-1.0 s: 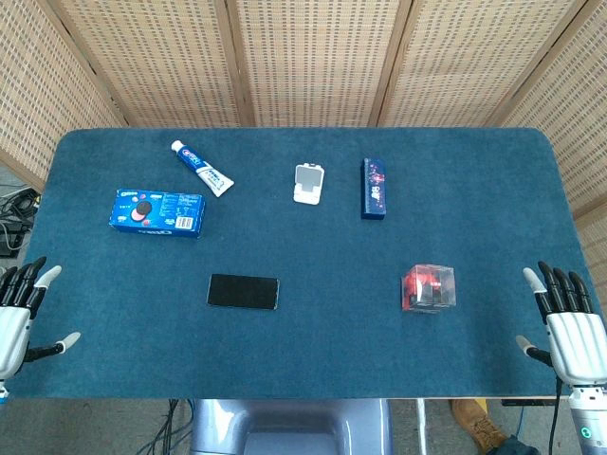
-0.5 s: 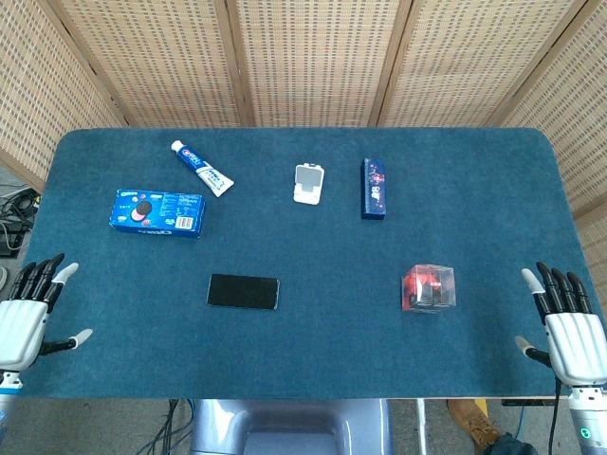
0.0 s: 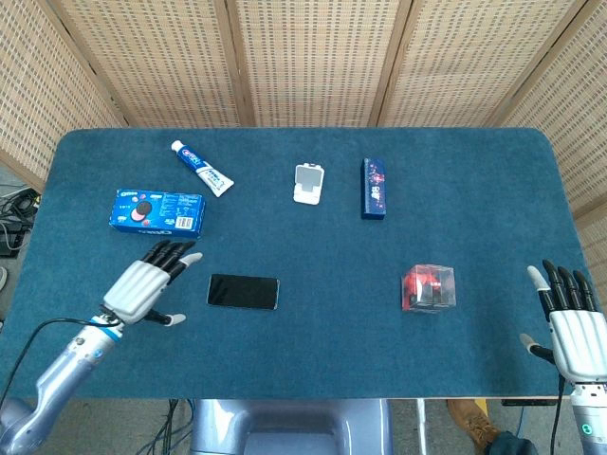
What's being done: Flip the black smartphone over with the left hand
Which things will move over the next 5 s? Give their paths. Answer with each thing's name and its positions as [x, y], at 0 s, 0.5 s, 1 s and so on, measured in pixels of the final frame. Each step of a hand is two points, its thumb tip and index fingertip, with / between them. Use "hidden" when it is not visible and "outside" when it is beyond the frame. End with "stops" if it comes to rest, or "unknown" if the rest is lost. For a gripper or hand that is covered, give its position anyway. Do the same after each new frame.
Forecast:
black smartphone with teal back: [243, 291] [243, 291] [243, 291] [243, 291] [243, 291] [242, 291] [242, 287] [259, 277] [269, 275] [237, 285] [230, 293]
left robot hand: [184, 318]/[201, 255] [239, 315]/[264, 261] [253, 312]/[272, 267] [259, 311]/[275, 272] [263, 312]/[277, 274] [265, 312]/[277, 274] [265, 307]/[275, 269] [280, 296]/[288, 254] [276, 293]/[278, 246] [240, 300]/[232, 238] [206, 299]/[194, 232]
right robot hand: [522, 336]/[529, 267] [524, 336]/[532, 267] [527, 334]/[536, 266] [529, 333]/[538, 265] [530, 333]/[540, 265] [529, 334]/[540, 265] [529, 334]/[541, 265] [530, 334]/[542, 265] [529, 334]/[541, 266] [527, 335]/[538, 267] [523, 337]/[533, 268]

